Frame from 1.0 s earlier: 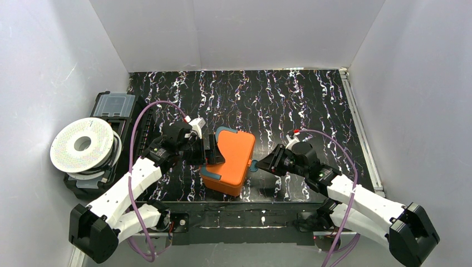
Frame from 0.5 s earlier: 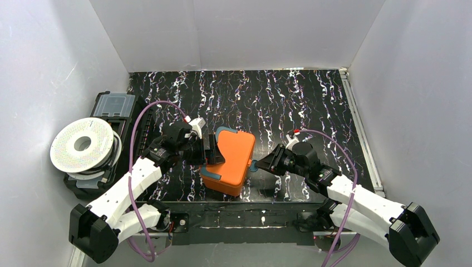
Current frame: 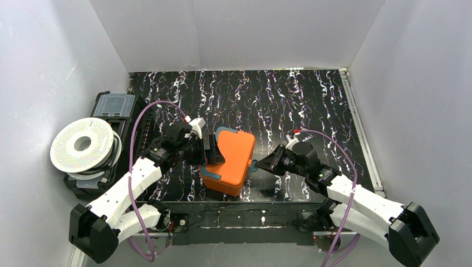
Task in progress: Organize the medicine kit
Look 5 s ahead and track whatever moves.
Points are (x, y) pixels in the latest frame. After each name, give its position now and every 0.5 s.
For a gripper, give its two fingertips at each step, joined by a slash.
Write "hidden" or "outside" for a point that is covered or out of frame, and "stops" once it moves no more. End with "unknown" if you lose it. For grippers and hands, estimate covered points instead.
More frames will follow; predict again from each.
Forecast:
robot's left gripper: (207, 159)/(224, 161) (208, 160)/(225, 161) (210, 160)/(226, 162) (210, 160)/(226, 162) (211, 160)/(226, 162) (210, 160)/(226, 162) (210, 161)/(226, 162) (210, 161)/(226, 162) (209, 160)/(225, 161) (202, 156)/(220, 159) (187, 151)/(207, 155)
robot's right gripper: (256, 163)/(257, 164) (259, 162)/(260, 163) (258, 159)/(260, 160) (258, 159)/(259, 159) (251, 160)/(253, 160) (250, 160)/(253, 161) (251, 161)/(254, 162) (250, 160)/(252, 161) (249, 158)/(254, 160) (258, 154)/(269, 156) (270, 153)/(289, 154)

